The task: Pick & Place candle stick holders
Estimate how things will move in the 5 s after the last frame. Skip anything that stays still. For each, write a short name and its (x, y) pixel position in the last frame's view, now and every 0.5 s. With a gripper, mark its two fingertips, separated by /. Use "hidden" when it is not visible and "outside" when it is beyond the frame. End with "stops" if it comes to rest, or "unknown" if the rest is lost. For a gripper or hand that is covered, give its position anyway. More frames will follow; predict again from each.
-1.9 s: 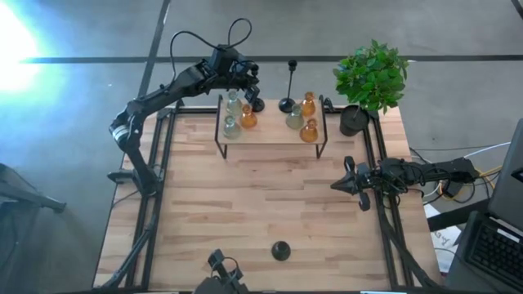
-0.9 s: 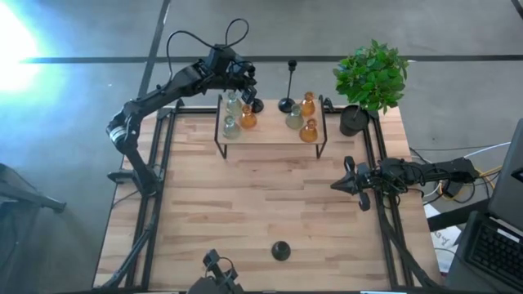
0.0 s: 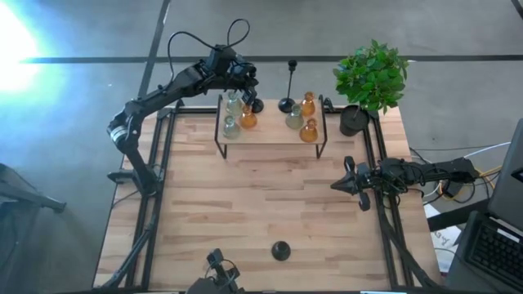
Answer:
robot's left gripper: (254, 79)/(254, 80) (253, 77)/(256, 82) (247, 80)/(251, 85) (227, 83)/(230, 89) (199, 88)/(202, 94) (201, 117)/(200, 124) (218, 160)/(216, 167) (230, 184)/(227, 191) (233, 202)/(228, 208) (240, 199)/(236, 205) (222, 159)/(221, 167)

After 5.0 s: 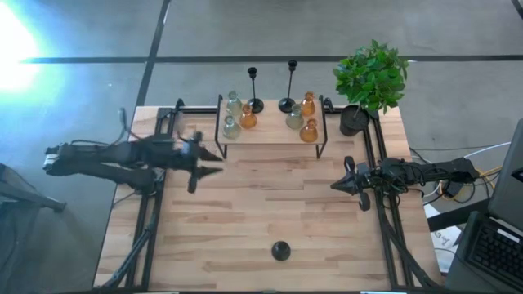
robot's left gripper: (222, 159)/(221, 167) (181, 134)/(182, 141) (178, 139)/(179, 145) (199, 152)/(199, 158) (205, 162)/(205, 169) stops
robot's right gripper: (331, 187)/(331, 187) (330, 186)/(330, 186) (330, 182)/(330, 182) (339, 164)/(339, 164) (320, 175)/(320, 175) (318, 204)/(318, 204) (311, 223)/(310, 220) (293, 239)/(290, 233) (279, 248)/(277, 244) (281, 252)/(279, 248) (278, 251)/(278, 251)

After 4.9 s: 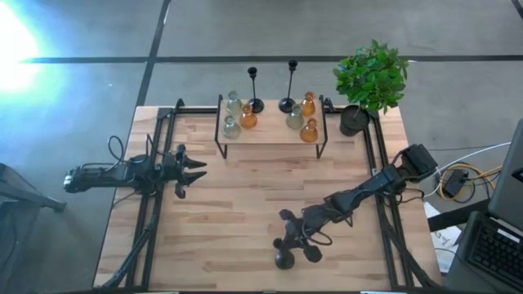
short black candlestick holder: (283, 256) (266, 208) (260, 157) (265, 138) (269, 129) (273, 119) stops
robot's right gripper: (280, 251)/(280, 251) (252, 220)/(252, 220) (263, 149)/(263, 149) (269, 118)/(269, 118) (272, 111)/(272, 111) stops

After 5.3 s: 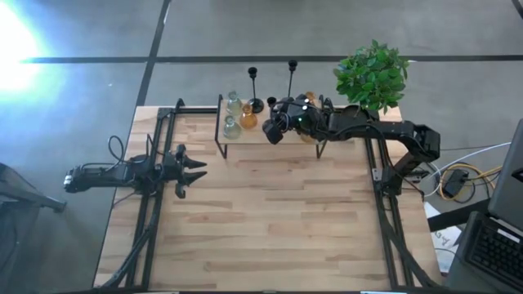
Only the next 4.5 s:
robot's right gripper: (271, 112)/(272, 111) (269, 113)/(273, 109) (272, 115)/(279, 108) (284, 130)/(286, 123) (307, 145)/(305, 139) (308, 183)/(308, 183) (313, 188)/(313, 188) (320, 186)/(320, 186) (324, 183)/(324, 183) (327, 180)/(327, 180)

